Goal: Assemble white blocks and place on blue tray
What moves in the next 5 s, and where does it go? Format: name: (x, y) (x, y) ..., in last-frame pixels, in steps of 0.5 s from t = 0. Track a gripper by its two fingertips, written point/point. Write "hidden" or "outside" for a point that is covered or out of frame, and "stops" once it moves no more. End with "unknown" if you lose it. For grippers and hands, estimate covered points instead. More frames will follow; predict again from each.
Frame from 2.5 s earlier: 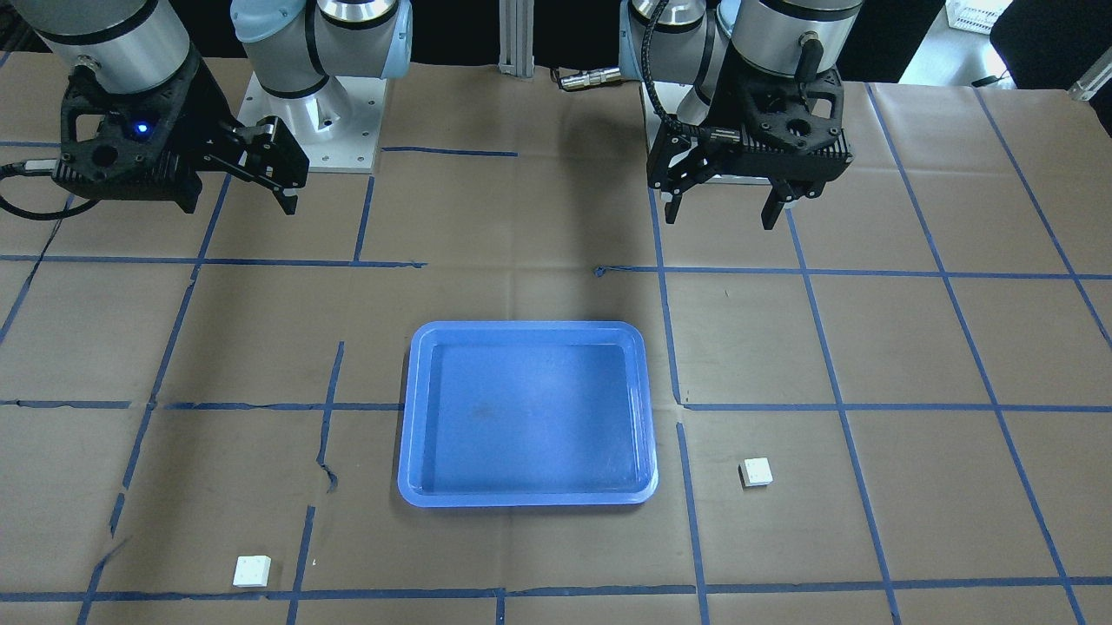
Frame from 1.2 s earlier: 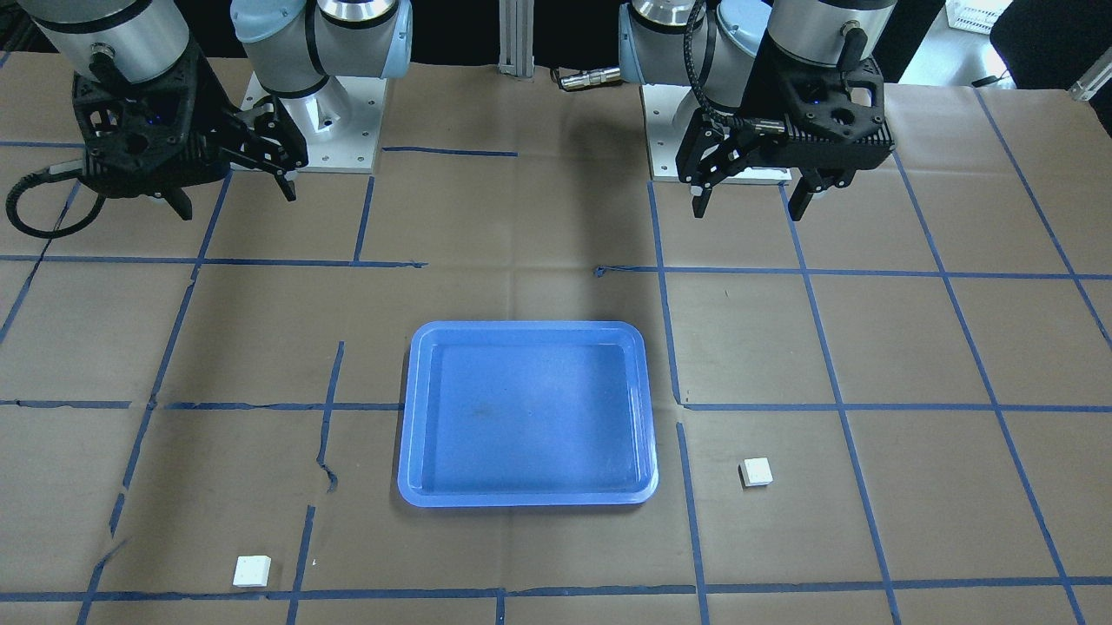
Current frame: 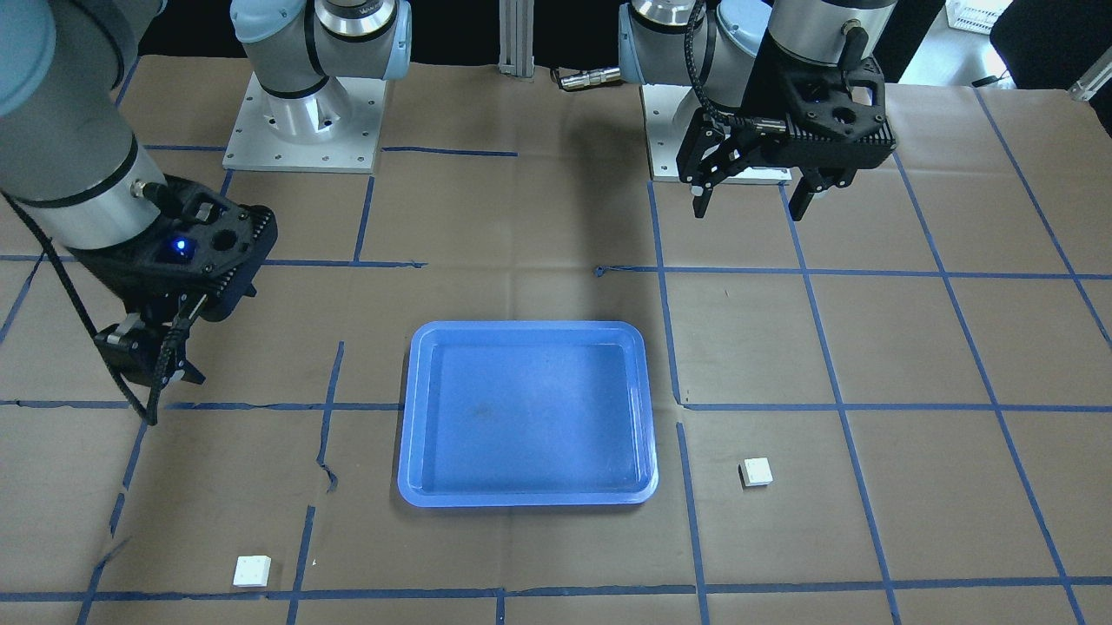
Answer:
small white block: (756, 472) (756, 472) (756, 472) (756, 472) (756, 472) (756, 472) (752, 473) (749, 474) (664, 440) (574, 404) (555, 402)
small white block: (252, 571) (252, 571) (252, 571) (252, 571) (252, 571) (252, 571) (252, 571) (252, 571) (250, 572) (247, 573) (232, 554)
robot's left gripper: (789, 217)/(701, 214) (784, 250)/(700, 246) (815, 369)/(739, 366) (825, 434)/(757, 434) (806, 457)/(744, 458) (779, 460)/(725, 464) (760, 468)/(736, 469) (759, 465)/(735, 464) (650, 425)/(627, 413) (581, 407)/(571, 387) (561, 411)/(557, 389)
robot's right gripper: (244, 299)/(196, 378) (189, 426)/(159, 521) (186, 498)/(165, 590) (204, 536)/(188, 623) (223, 548)/outside (237, 531)/(226, 608) (238, 532)/(228, 605) (243, 537)/(235, 598) (246, 550)/(241, 587) (240, 558)/(236, 588) (216, 547)/(210, 579)

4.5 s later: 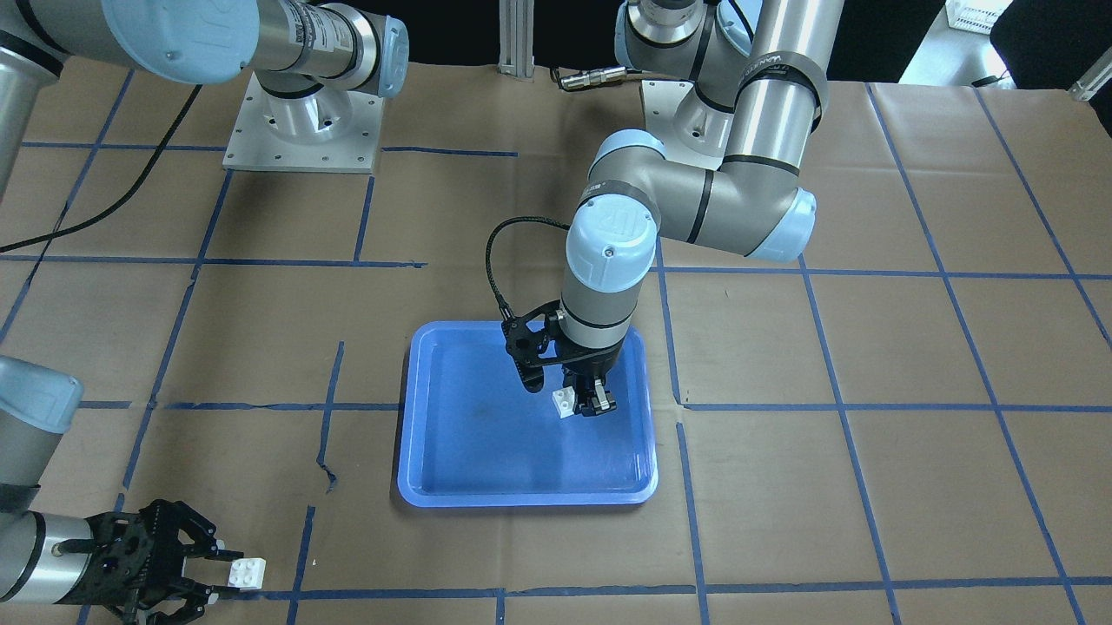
small white block: (566, 401) (554, 402) (545, 403) stops
small white block: (247, 573) (231, 552) (232, 511) (268, 426) (316, 396) (371, 397) (426, 398) (453, 404) (477, 410) (502, 416) (509, 413)
robot's left gripper: (580, 408)/(570, 387) (560, 411)/(556, 389) (551, 412)/(549, 390) (549, 420)/(546, 384) (553, 404)/(548, 344) (571, 311)/(558, 247) (641, 273)/(602, 213) (747, 243)/(671, 205) (768, 232)/(681, 222) (779, 220)/(694, 218) (783, 221)/(700, 219)
robot's right gripper: (239, 558)/(234, 588) (216, 543)/(209, 575) (233, 459)/(228, 490) (269, 387)/(265, 414) (278, 382)/(274, 409) (323, 387)/(319, 413) (413, 384)/(412, 410) (467, 398)/(466, 422) (484, 402)/(483, 425) (498, 404)/(496, 426) (506, 399)/(506, 421)

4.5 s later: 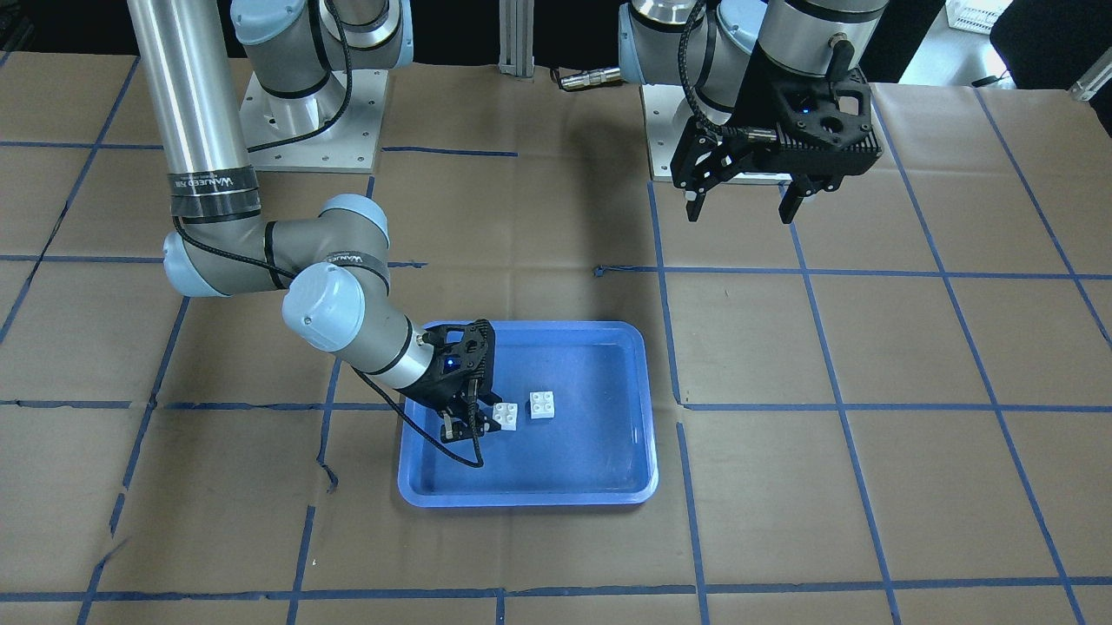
small white block: (504, 417) (509, 413) (514, 409) (517, 407) stops
robot's right gripper: (498, 404)/(497, 426) (507, 398)/(506, 420) (509, 397)/(508, 419) (511, 394)/(510, 416) (514, 393)/(513, 414) (514, 392)/(513, 413) (514, 390)/(513, 412) (514, 390)/(513, 412) (514, 387)/(513, 415) (512, 380)/(510, 426) (498, 379)/(483, 439)

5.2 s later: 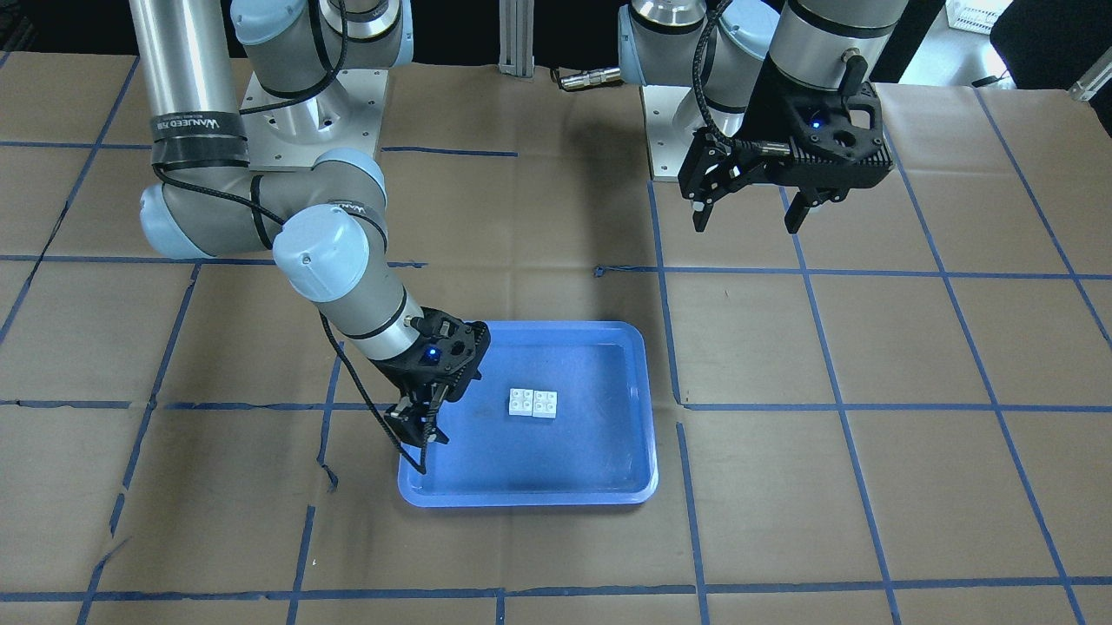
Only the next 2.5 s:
robot's right gripper: (478, 379)/(449, 437) (407, 363)/(351, 408) (363, 328)/(287, 346) (327, 270)/(241, 271) (306, 225)/(216, 224) (302, 227)/(214, 224)

